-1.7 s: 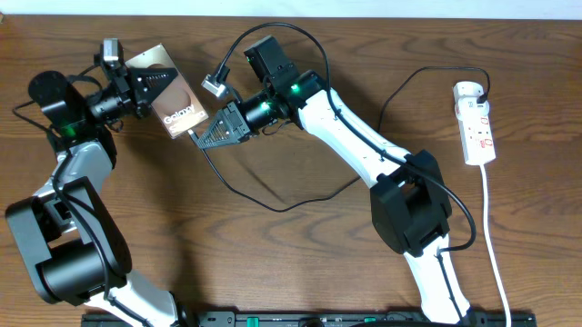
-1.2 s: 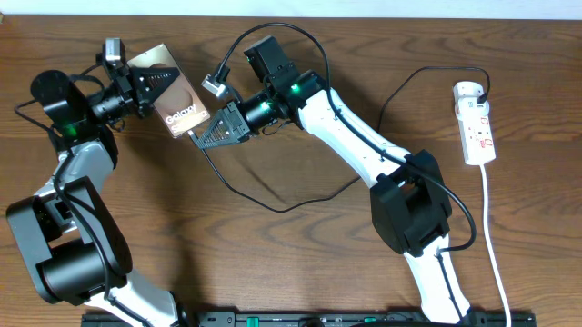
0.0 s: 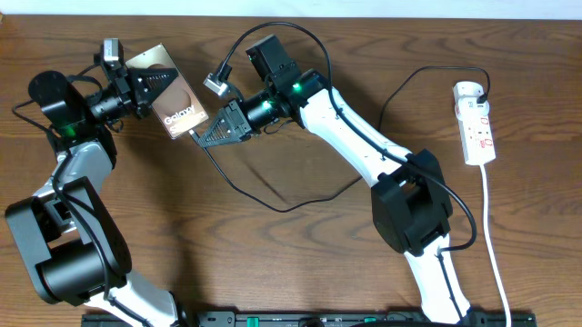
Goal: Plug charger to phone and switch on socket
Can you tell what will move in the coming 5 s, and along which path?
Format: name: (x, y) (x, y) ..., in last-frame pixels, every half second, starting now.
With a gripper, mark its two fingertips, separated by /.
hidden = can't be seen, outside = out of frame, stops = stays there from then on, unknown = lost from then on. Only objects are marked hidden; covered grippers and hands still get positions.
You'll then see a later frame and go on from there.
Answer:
Galaxy smartphone: (167, 91) (167, 92) (167, 92) (167, 92) (169, 90) (170, 87) (174, 85) (177, 85) (177, 85) (176, 79) (176, 76)
robot's left gripper: (176, 74)/(176, 74) (176, 75)/(176, 74) (176, 75)/(176, 74) (176, 75)/(176, 74) (179, 74)/(179, 74) (186, 74)/(186, 74) (187, 74)/(187, 73) (192, 75)/(192, 74) stops

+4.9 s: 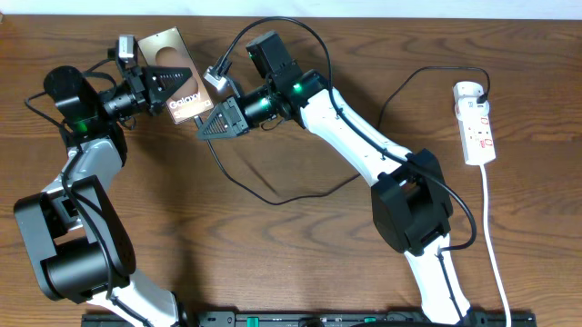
Galaxy smartphone: (176, 75) (178, 78) (180, 80) (184, 80) (200, 84) (212, 100) (220, 114) (222, 126) (228, 144) (253, 157) (266, 164)
black charging cable: (353, 177) (353, 178) (354, 178) (355, 178) (362, 178) (370, 182) (376, 187) (381, 191) (391, 197) (403, 203) (409, 207)
robot's left gripper: (190, 74)/(190, 74) (193, 78)/(193, 78) (193, 78)/(193, 78) (197, 79)/(197, 78) (215, 81)/(215, 81) (229, 98)/(229, 98) (232, 112)/(232, 112) (233, 120)/(233, 119) (232, 141)/(232, 141) (267, 157)/(267, 157) (277, 165)/(277, 165)
robot's right gripper: (199, 135)/(202, 134) (215, 117)/(224, 118) (280, 93)/(298, 96) (284, 99)/(303, 100) (285, 101)/(304, 102) (285, 103)/(305, 103) (286, 104)/(306, 105) (286, 105)/(306, 105) stops

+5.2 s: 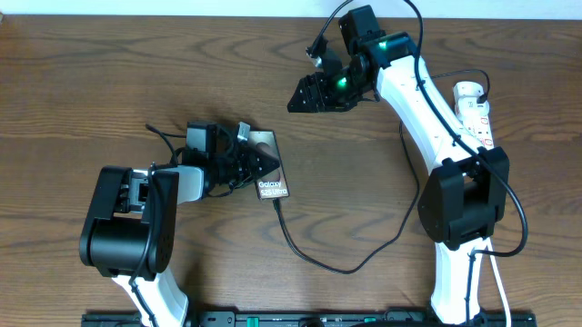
Galaxy smartphone: (267, 164) (268, 165) (253, 161) (242, 159) stops
robot's left gripper: (275, 165)/(277, 164) (272, 166)/(282, 159) (241, 161)/(253, 149) (224, 161)/(241, 149) (212, 158)/(232, 146) (159, 141)/(188, 125) (151, 137)/(185, 119) stops
robot's right gripper: (290, 108)/(310, 108) (290, 108)/(310, 108) (292, 108)/(313, 107) (299, 107)/(321, 105) (311, 104)/(333, 102) (401, 66)/(429, 71) (493, 83)/(520, 98) (494, 102)/(522, 116) (503, 116)/(529, 131) (493, 121)/(517, 135) (490, 116)/(513, 130)

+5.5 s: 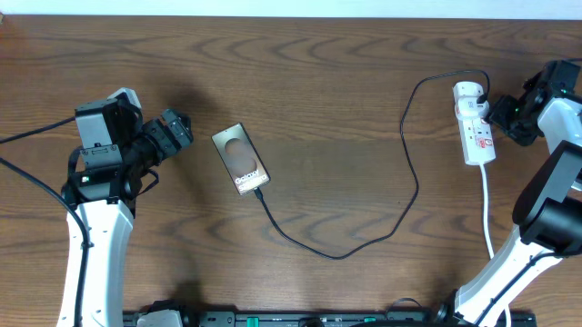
robot's right gripper: (488, 116)/(509, 130) (484, 120)/(505, 135) (484, 121)/(505, 137) (493, 117)/(515, 133) (490, 117)/(513, 134) (483, 123)/(505, 139) (485, 96)/(514, 110) (486, 96)/(519, 110) stops

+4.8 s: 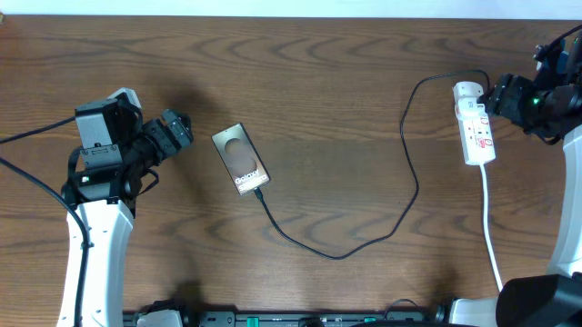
robot's right gripper: (486, 96)/(519, 110) (484, 97)/(518, 110) (484, 99)/(518, 112) (462, 98)/(496, 108) (405, 101)/(453, 100) (453, 112)/(522, 103) (462, 108)/(535, 99) (431, 159)/(490, 154) (416, 179)/(469, 174) (409, 188)/(459, 182) (409, 188)/(458, 182)

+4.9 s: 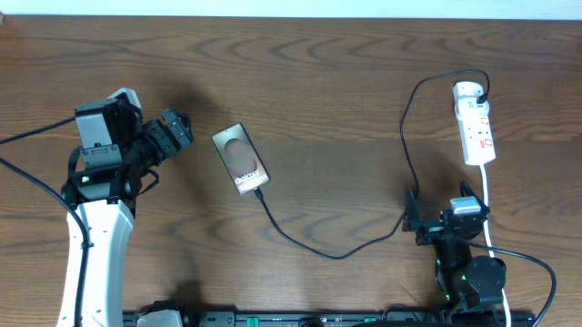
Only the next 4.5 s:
robot's left gripper: (149, 138)/(186, 118) (149, 138)/(187, 118) (141, 137)/(180, 117) (128, 134)/(181, 130) (149, 181)/(199, 184) stops

